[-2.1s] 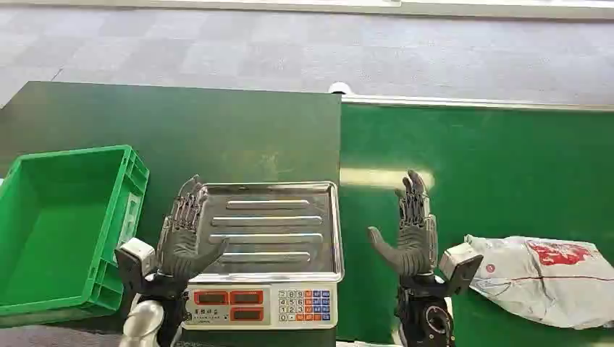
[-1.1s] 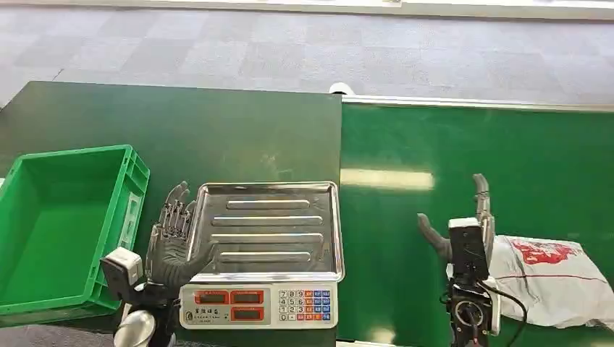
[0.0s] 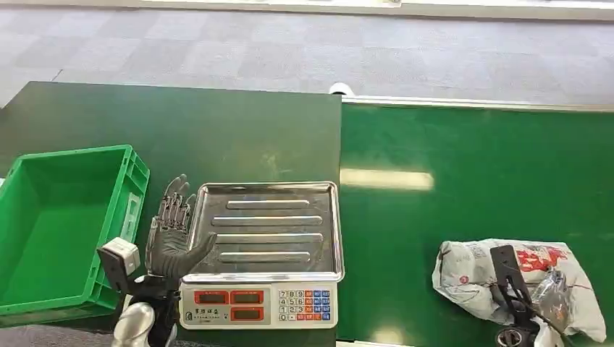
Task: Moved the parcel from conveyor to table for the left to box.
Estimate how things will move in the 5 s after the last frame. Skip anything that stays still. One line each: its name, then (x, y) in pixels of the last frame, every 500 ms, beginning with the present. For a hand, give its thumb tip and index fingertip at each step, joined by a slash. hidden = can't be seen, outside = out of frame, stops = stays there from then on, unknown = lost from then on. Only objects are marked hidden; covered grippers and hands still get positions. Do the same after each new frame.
white plastic parcel with red print: (518, 284) (515, 282) (513, 280) (502, 249) (487, 198) (413, 121) (333, 162) (316, 191) (300, 220) (288, 242) (291, 238)
left robot hand: (214, 234)/(184, 175) (214, 233)/(184, 175) (214, 233)/(183, 175) (213, 235)/(183, 176) (212, 238)/(181, 178) (214, 233)/(183, 174) (224, 233)/(197, 174) (227, 231)/(199, 173) (230, 230)/(202, 172) stops
right robot hand: (495, 289)/(554, 268) (498, 286)/(542, 268) (500, 283)/(531, 268) (492, 249)/(517, 235) (479, 193)/(500, 181) (407, 117)/(426, 98) (327, 155)/(327, 125) (314, 180)/(305, 140) (301, 205)/(283, 156) (291, 223)/(272, 162) (316, 212)/(332, 140)

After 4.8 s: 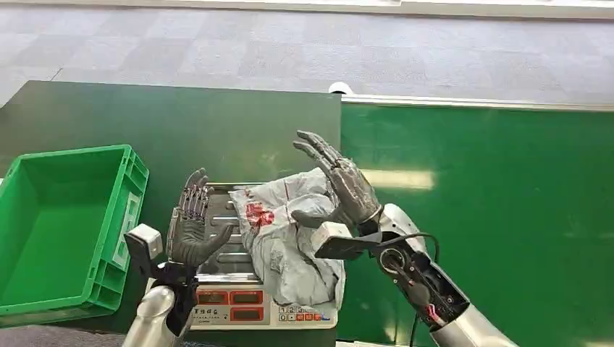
left robot hand: (230, 225)/(203, 169) (231, 228)/(204, 171) (230, 230)/(204, 172) (233, 230)/(207, 171) (229, 227)/(196, 163) (226, 229)/(187, 160) (259, 257)/(240, 188) (293, 286)/(293, 215) (309, 302)/(323, 234) (313, 308)/(333, 246) (315, 305)/(334, 254)
right robot hand: (294, 215)/(294, 143) (349, 208)/(389, 136) (405, 207)/(471, 154) (414, 212)/(480, 164) (409, 214)/(472, 165) (405, 215)/(467, 165) (403, 214)/(463, 164) (401, 213)/(458, 162) (405, 215)/(464, 166) (410, 218)/(471, 170) (411, 218)/(472, 171)

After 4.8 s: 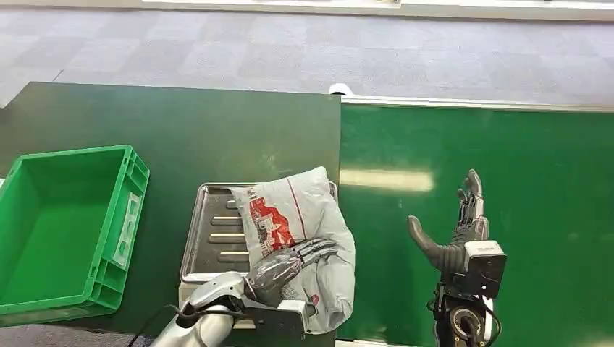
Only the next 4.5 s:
white plastic parcel with red print: (297, 245) (299, 246) (301, 247) (290, 233) (271, 210) (180, 180) (90, 149) (62, 157) (76, 191) (89, 225)
white plastic parcel: hidden hidden hidden hidden hidden hidden (611, 190) (610, 193) (608, 199) (605, 204)
left robot hand: (315, 309)/(337, 251) (315, 301)/(331, 257) (316, 293)/(326, 263) (294, 268)/(300, 243) (255, 233)/(261, 204) (167, 203)/(161, 175) (79, 173)/(61, 146) (62, 170)/(41, 145) (93, 184)/(74, 164) (123, 198)/(107, 182)
right robot hand: (411, 218)/(472, 171) (411, 218)/(472, 171) (412, 218)/(473, 172) (413, 218)/(474, 173) (413, 218)/(475, 173) (415, 222)/(477, 178) (417, 226)/(480, 184) (419, 229)/(481, 186) stops

